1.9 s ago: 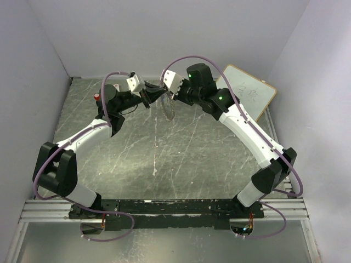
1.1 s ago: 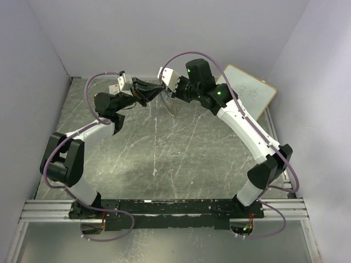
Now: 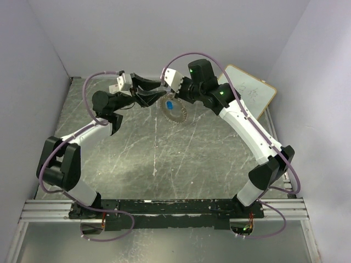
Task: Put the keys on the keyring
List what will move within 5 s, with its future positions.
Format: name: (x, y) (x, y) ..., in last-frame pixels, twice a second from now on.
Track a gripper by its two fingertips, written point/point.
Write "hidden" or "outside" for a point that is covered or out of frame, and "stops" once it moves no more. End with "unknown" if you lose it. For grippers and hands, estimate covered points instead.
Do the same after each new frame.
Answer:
large metal keyring disc: (174, 109) (176, 106) (179, 104) (178, 105) (176, 107) (183, 104) (184, 102) (181, 102) (178, 102) (176, 102) (177, 100)
blue-headed key: (170, 104) (171, 102) (173, 101) (175, 103) (178, 106) (181, 101) hidden hidden hidden hidden hidden
robot's left gripper: (164, 84)/(166, 92) (176, 90)/(179, 97) (175, 89)/(178, 95) (173, 88)/(177, 96) (174, 88)/(177, 95) (170, 93)/(174, 101) (170, 90)/(175, 99) (168, 86)/(176, 100) (165, 84)/(174, 100) (171, 89)/(177, 105) (176, 97)/(176, 97)

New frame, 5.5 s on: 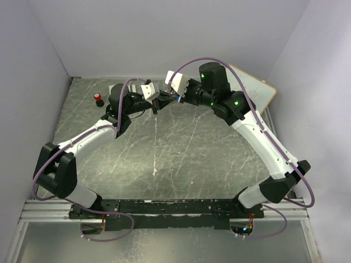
large metal keyring disc: (178, 98) (177, 97) (178, 99) (179, 104) (180, 109) (181, 112) (175, 109) (163, 123) (154, 132) (163, 124) (172, 121)
blue-headed key: (177, 98) (177, 98) (177, 100) (177, 103) (178, 106) (181, 108) hidden hidden (148, 130) (165, 124) hidden
robot's left gripper: (176, 97)/(176, 97) (175, 96)/(175, 96) (174, 96)/(174, 96) (174, 95)/(174, 95) (161, 91)/(171, 106) (160, 96)/(170, 112) (160, 106)/(168, 120) (133, 109)/(148, 117) (117, 112)/(135, 115) (119, 114)/(137, 118) (126, 116)/(142, 121)
robot's right gripper: (182, 91)/(182, 90) (182, 91)/(182, 90) (182, 91)/(182, 90) (182, 91)/(182, 90) (183, 93)/(183, 92) (183, 94)/(184, 93) (182, 95)/(183, 94) (170, 116)/(170, 115) (153, 121)/(154, 120) (171, 114)/(172, 113) (182, 112)/(182, 112)

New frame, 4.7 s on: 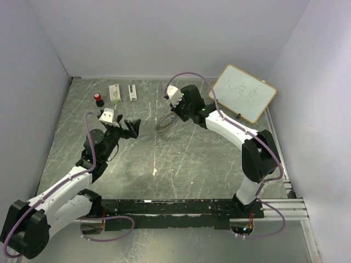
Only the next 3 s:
large metal keyring disc: (167, 121) (174, 121) (181, 123) (183, 128) stops
blue-headed key: (174, 120) hidden hidden (194, 130) stops
robot's left gripper: (122, 115)/(139, 119) (127, 117)/(142, 121) (130, 117)/(145, 122) (131, 118)/(146, 123) (130, 113)/(145, 116) (126, 112)/(141, 115) (124, 115)/(140, 116)
robot's right gripper: (177, 113)/(178, 112) (184, 112)/(185, 112) (197, 119)/(197, 119) (196, 120)/(213, 112) (204, 113)/(224, 114) (225, 116)/(242, 124) (222, 117)/(239, 124)

